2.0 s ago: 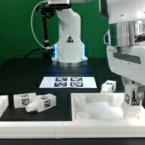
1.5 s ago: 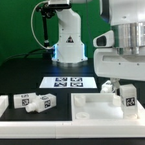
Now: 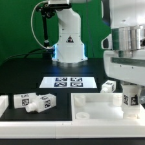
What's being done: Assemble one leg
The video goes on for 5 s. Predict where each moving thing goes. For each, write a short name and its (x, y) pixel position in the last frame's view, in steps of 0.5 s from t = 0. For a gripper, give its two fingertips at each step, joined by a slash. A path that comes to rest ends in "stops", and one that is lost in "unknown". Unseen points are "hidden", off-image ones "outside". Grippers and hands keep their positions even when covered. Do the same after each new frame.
gripper: (131, 99)/(140, 102) (130, 99)/(142, 102) (121, 97)/outside (119, 99)/outside (126, 99)/(139, 99) (129, 97)/(136, 101) (131, 98)/(135, 101) (122, 98)/outside (119, 99)/outside (127, 99)/(139, 100) (132, 98)/(137, 102)

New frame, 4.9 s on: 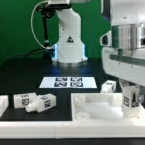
gripper: (131, 98)/(137, 102) (131, 98)/(137, 102) (121, 97)/outside (119, 101)/outside (126, 100)/(140, 101) (124, 99)/(134, 102) (128, 98)/(130, 102) (123, 96)/(139, 104) (117, 97)/(144, 102) (124, 99)/(144, 101) (128, 99)/(140, 101)

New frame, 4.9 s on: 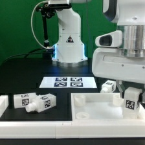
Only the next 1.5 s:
gripper: (128, 99)/(140, 101) (131, 99)/(138, 103) (135, 99)/(136, 103) (135, 97)/(135, 104)

